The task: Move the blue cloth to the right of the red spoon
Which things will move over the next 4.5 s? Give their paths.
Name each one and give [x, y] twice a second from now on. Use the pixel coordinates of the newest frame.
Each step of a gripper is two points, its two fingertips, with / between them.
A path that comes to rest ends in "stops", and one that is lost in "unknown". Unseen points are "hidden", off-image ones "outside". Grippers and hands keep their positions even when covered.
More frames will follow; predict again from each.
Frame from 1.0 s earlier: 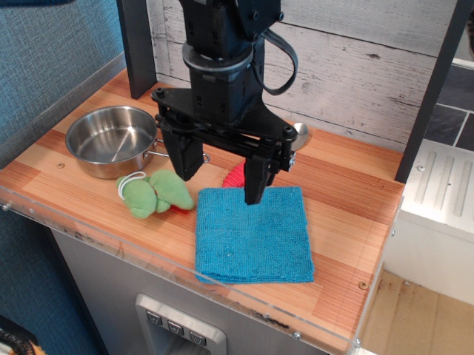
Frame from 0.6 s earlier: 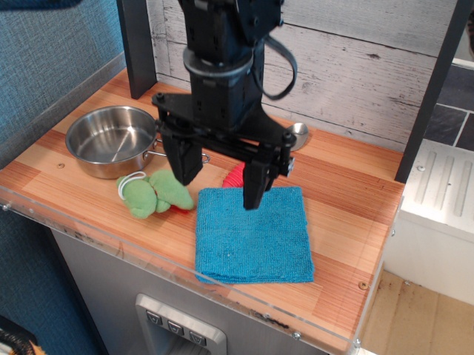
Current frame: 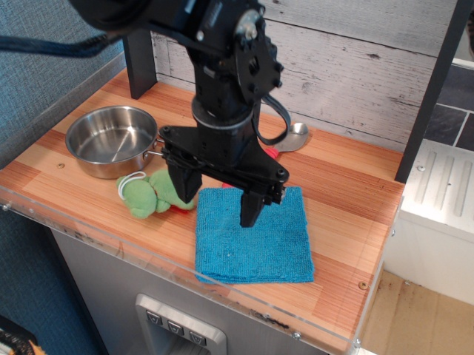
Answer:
blue cloth: [253, 234] [253, 234] [256, 234] [274, 216] [305, 200] [325, 187] [345, 175] [344, 176] [341, 178] [341, 178]
red-handled spoon: [263, 158] [263, 158] [263, 158] [266, 157] [273, 156] stops
black robot gripper: [187, 202]/[247, 226] [206, 230]/[261, 255] [217, 243]/[268, 267] [238, 226]/[287, 249] [275, 206]/[323, 228] [293, 192]/[341, 214] [312, 179]/[358, 200] [308, 174]/[357, 195] [301, 167]/[353, 187] [301, 168]/[353, 188]

